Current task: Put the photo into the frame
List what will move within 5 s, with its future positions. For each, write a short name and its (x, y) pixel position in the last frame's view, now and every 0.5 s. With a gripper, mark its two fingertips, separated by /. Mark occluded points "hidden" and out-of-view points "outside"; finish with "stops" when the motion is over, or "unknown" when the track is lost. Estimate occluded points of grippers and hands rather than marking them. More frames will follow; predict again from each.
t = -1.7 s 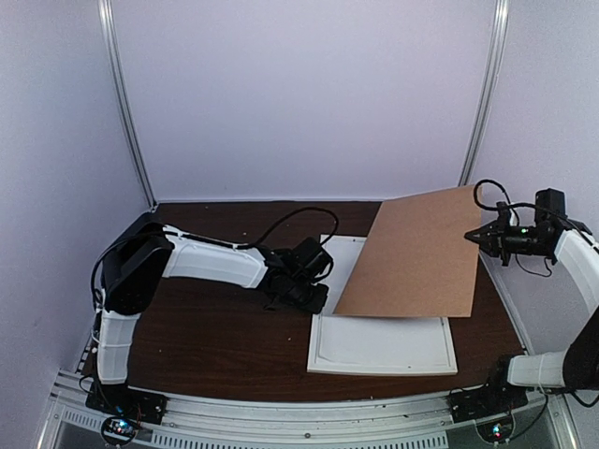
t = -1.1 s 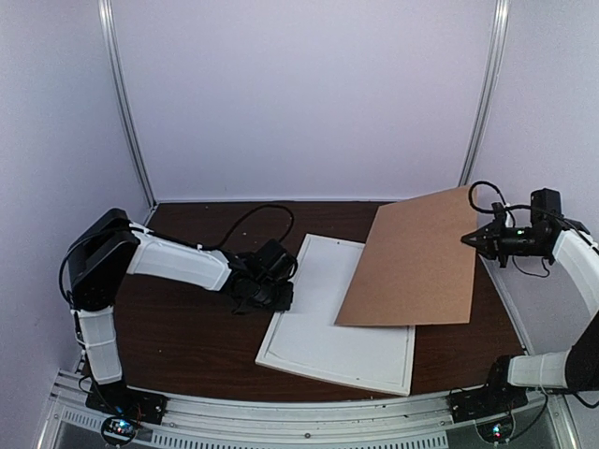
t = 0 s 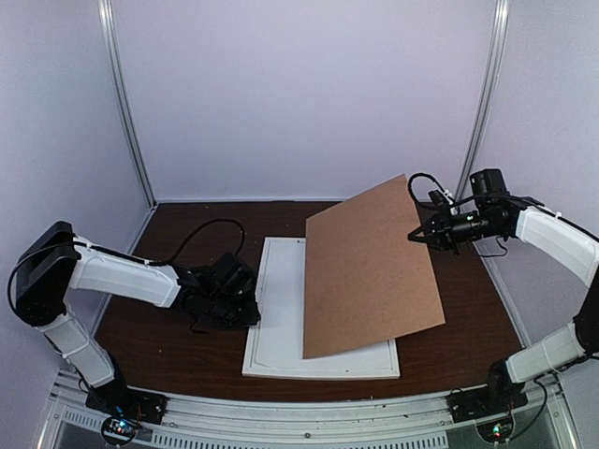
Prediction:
brown backing board: (364, 268) (333, 268) (317, 273) (317, 279) (317, 282) (318, 283) (318, 285) (319, 286) (319, 287) (318, 289) (320, 294)
robot's left gripper: (248, 318)/(259, 316) (211, 291)/(230, 290) (199, 273)/(225, 273) (202, 275)/(228, 276) (203, 276)/(229, 277) (203, 277)/(230, 278) stops
robot's right gripper: (409, 238)/(409, 238) (376, 237)/(376, 237) (360, 245)/(360, 245) (361, 253)/(361, 253) (360, 257)/(360, 257) (361, 259)/(361, 259) (361, 260)/(361, 260) (362, 262)/(362, 262) (364, 264)/(364, 264) (363, 266)/(363, 267) (362, 275)/(369, 283)

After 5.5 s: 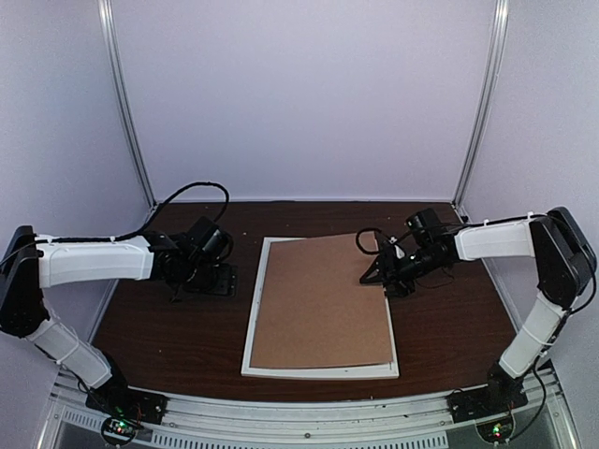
robot's left gripper: (207, 282)/(235, 284) (209, 283)/(238, 286) (210, 285)/(238, 288) (210, 284)/(239, 288) (210, 284)/(242, 289) (221, 284)/(252, 291) (225, 290)/(256, 297) (229, 293)/(259, 301) (225, 280)/(257, 286) (227, 285)/(259, 291) (229, 288)/(260, 293)
robot's right gripper: (361, 281)/(374, 292) (362, 289)/(378, 299) (364, 290)/(381, 298) (364, 286)/(382, 293) (371, 283)/(391, 287) (377, 289)/(392, 290) (380, 293)/(387, 293) stops

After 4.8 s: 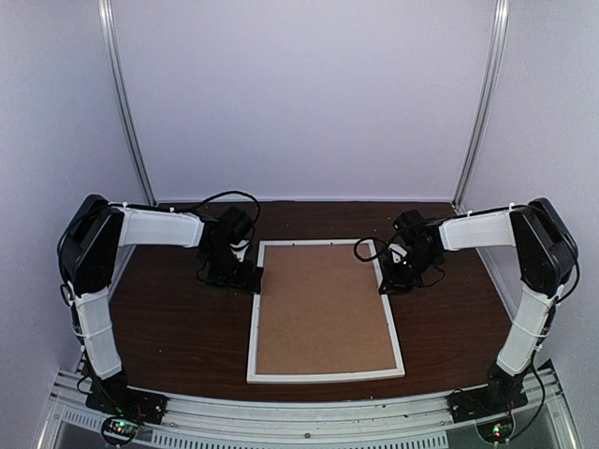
robot's left gripper: (229, 288)/(260, 293) (230, 289)/(261, 293) (232, 289)/(263, 293) (232, 291)/(264, 295) (229, 312)/(262, 319) (220, 318)/(254, 324) (224, 318)/(258, 325) (227, 319)/(262, 326) (235, 320)/(270, 328) (237, 300)/(264, 304) (246, 301)/(263, 303)

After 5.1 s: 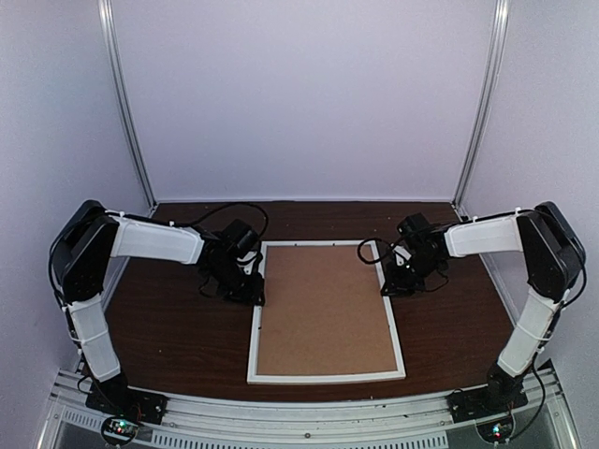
white picture frame: (323, 307) (323, 308) (323, 308) (326, 314) (327, 319) (326, 320) stops
brown backing board: (323, 307) (323, 308) (323, 308) (326, 314) (327, 319) (326, 320) stops
robot's left gripper: (248, 302)/(264, 303) (255, 302)/(261, 302) (256, 303)/(262, 303) (260, 307)/(265, 307) (260, 310)/(265, 311) (257, 310)/(261, 310) stops
robot's right gripper: (382, 294)/(386, 295) (377, 284)/(390, 287) (381, 263)/(396, 264) (383, 271)/(398, 271) (400, 296)/(415, 297) (402, 343)/(418, 343) (393, 351)/(410, 351) (391, 351)/(407, 350) (384, 352)/(400, 352) (374, 350)/(391, 350) (383, 330)/(401, 331)

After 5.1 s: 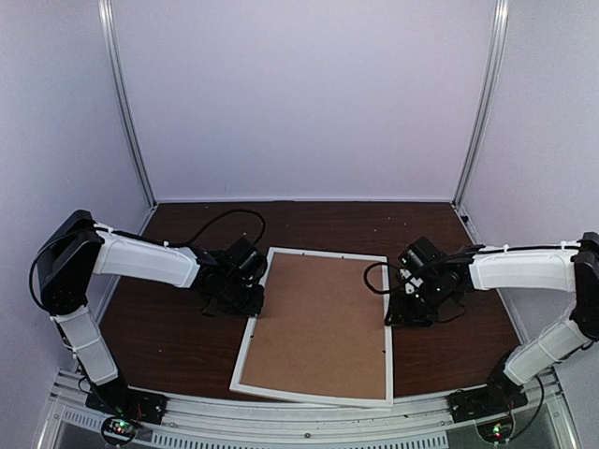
robot's left gripper: (253, 309)/(258, 309) (253, 309)/(258, 310) (252, 309)/(263, 310) (257, 284)/(282, 294) (253, 253)/(277, 265) (263, 254)/(281, 267) (270, 259)/(276, 263) (252, 265)/(254, 266) (230, 273)/(244, 277) (258, 250)/(277, 258) (270, 262)/(277, 266)
robot's right gripper: (385, 323)/(402, 325) (383, 321)/(397, 322) (385, 312)/(390, 313) (380, 294)/(385, 294) (370, 285)/(373, 284) (365, 279)/(374, 277) (381, 289)/(392, 287) (392, 288)/(408, 288) (402, 298)/(422, 300) (406, 301)/(426, 303) (411, 311)/(432, 313)

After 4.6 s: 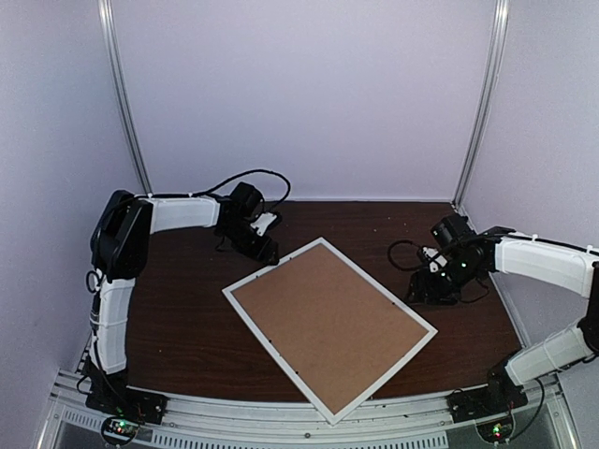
robot's left gripper: (260, 255)/(277, 263) (271, 262)/(277, 266) (270, 266)/(273, 268) (252, 274)/(256, 275) (246, 295)/(250, 295) (236, 314)/(254, 315) (222, 292)/(246, 295) (224, 290)/(248, 294) (227, 288)/(251, 291) (235, 290)/(258, 293) (229, 296)/(253, 299)
robot's right gripper: (406, 301)/(427, 303) (411, 312)/(432, 313) (412, 316)/(435, 319) (409, 315)/(432, 319) (403, 317)/(420, 321) (411, 312)/(419, 312) stops

